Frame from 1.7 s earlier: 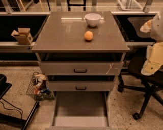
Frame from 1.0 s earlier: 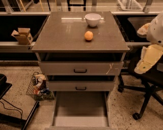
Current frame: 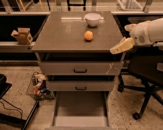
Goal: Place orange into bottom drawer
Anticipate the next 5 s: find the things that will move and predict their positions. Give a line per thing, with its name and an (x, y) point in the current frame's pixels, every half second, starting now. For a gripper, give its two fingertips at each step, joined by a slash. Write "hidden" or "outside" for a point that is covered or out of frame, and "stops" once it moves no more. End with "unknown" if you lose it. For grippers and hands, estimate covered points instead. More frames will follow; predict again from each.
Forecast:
orange: (89, 36) (89, 36) (89, 36) (89, 36) (89, 36) (89, 36) (89, 36) (88, 36) (88, 36) (92, 33) (98, 34)
robot gripper: (111, 51)/(125, 27) (103, 48)/(117, 27) (95, 44)/(109, 26) (86, 41)/(101, 26) (81, 41)/(96, 27) (81, 40)/(91, 31) (82, 39)/(90, 32) (83, 39)/(89, 32) (83, 39)/(89, 32) (86, 37)/(93, 30) (91, 37)/(100, 29)

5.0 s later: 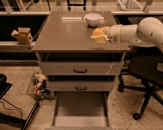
orange: (98, 34) (104, 44) (107, 57) (107, 65) (102, 69) (98, 84) (99, 96) (102, 103) (103, 105) (98, 108) (93, 108)
robot gripper: (91, 37)/(100, 29) (97, 49)/(106, 40) (100, 61)/(109, 51) (100, 69)/(109, 59) (95, 74)/(103, 64) (92, 89)/(99, 79) (93, 100)/(100, 92) (96, 107)/(102, 100) (98, 108)/(103, 102) (93, 111)/(99, 105) (89, 111)/(95, 106)

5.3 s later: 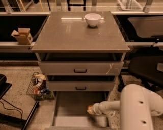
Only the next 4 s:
orange: (91, 108) (91, 109) (91, 109) (91, 109) (90, 110) (89, 109) (88, 108) (85, 109) (83, 108)
robot gripper: (88, 111)/(93, 105) (88, 112)/(93, 107) (88, 113)/(93, 107) (88, 113)/(93, 107) (87, 114)/(93, 106) (85, 117)/(95, 103) (85, 118)/(95, 103) (93, 119)/(102, 102) (101, 122)/(110, 101)

